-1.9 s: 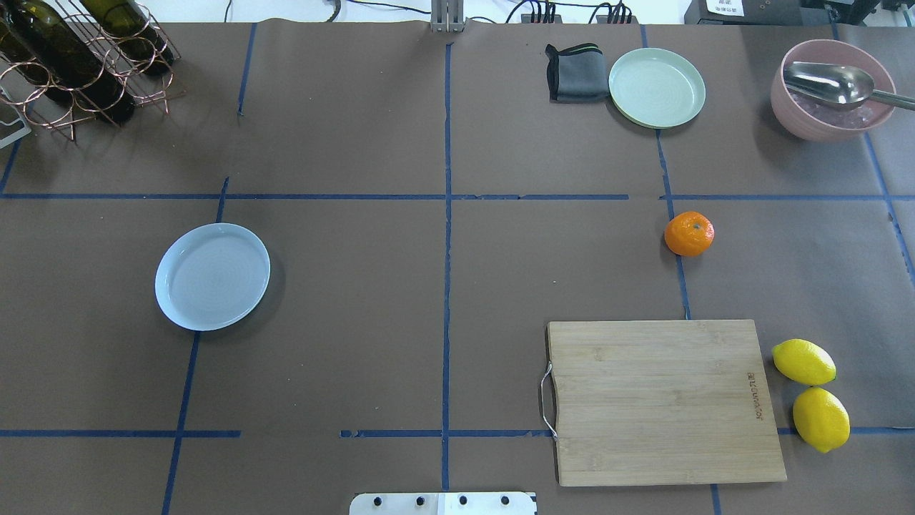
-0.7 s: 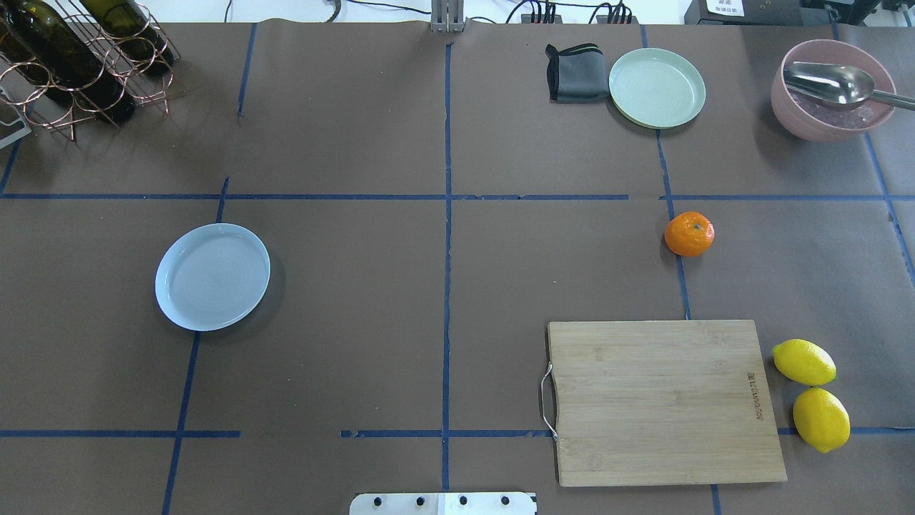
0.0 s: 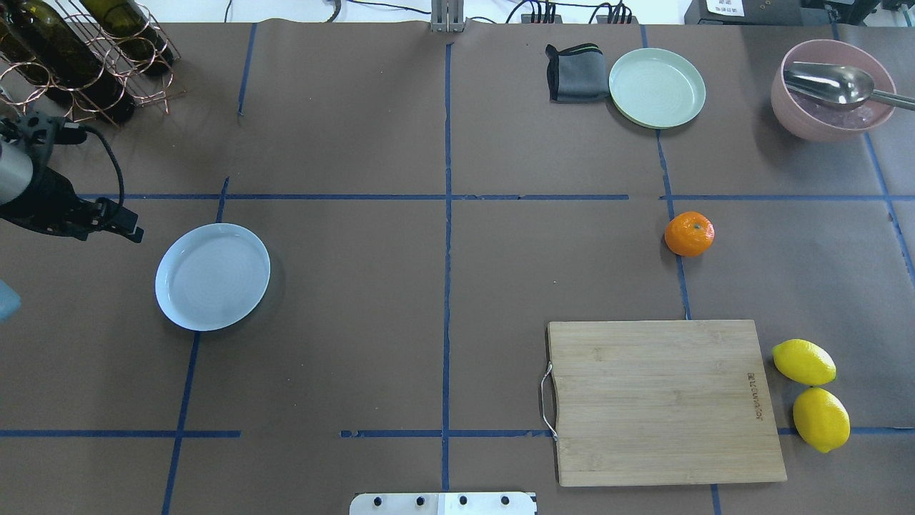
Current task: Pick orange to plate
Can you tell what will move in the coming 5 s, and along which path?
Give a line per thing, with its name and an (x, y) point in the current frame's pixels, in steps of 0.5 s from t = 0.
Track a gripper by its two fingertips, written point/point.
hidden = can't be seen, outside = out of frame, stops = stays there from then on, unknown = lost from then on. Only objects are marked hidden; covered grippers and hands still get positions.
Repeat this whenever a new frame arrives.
light blue plate: (213, 276) (213, 276) (213, 276) (214, 277) (229, 272) (335, 222) (394, 239) (439, 251) (446, 253) (453, 255) (453, 255)
robot's left gripper: (86, 234)/(136, 236) (120, 267)/(170, 269) (138, 277)/(182, 278) (144, 279)/(177, 281) (172, 274)/(174, 274) (276, 236)/(278, 236) (368, 249)/(369, 248) (390, 265)/(391, 264) (395, 265)/(407, 262) (389, 254)/(415, 246) (381, 235)/(408, 226)
robot's right gripper: outside outside outside outside outside outside outside outside outside (850, 211)/(900, 205) (724, 207)/(775, 205)

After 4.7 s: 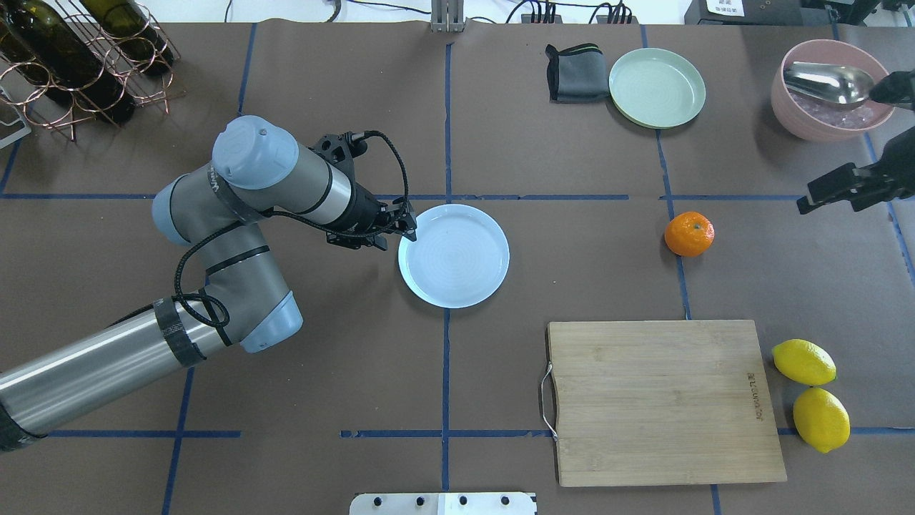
orange: (689, 233) (689, 233) (689, 233) (689, 233) (689, 233) (684, 232) (609, 227) (501, 249) (464, 254) (456, 251) (454, 251)
robot's left gripper: (386, 244)/(412, 236) (380, 235)/(407, 226) (378, 236)/(407, 226) (374, 237)/(407, 226) (373, 238)/(406, 227) (372, 238)/(404, 227) (370, 238)/(403, 227) (350, 239)/(385, 228) (336, 239)/(370, 228) stops
robot's right gripper: (799, 209)/(849, 206) (697, 204)/(748, 202) (666, 217)/(716, 212) (667, 230)/(717, 224) (666, 235)/(715, 229) (666, 236)/(705, 232) (578, 224)/(619, 226) (479, 244)/(520, 252) (443, 250)/(483, 258) (433, 246)/(473, 255) (435, 247)/(475, 255)

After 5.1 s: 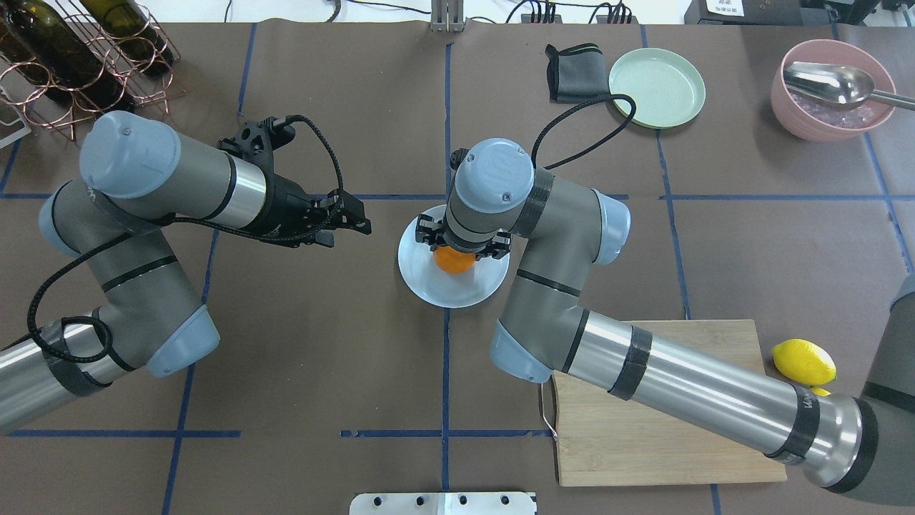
robot's left gripper: (333, 240)/(368, 228) (333, 239)/(368, 227) (310, 232)/(346, 220) (182, 205)/(222, 208) (11, 147)/(58, 167) outside outside outside outside outside outside
robot's right gripper: (435, 247)/(475, 256) (427, 247)/(477, 257) (459, 221)/(512, 234) (587, 172)/(639, 183) (728, 157)/(779, 161) (846, 148)/(901, 143) outside outside outside outside outside

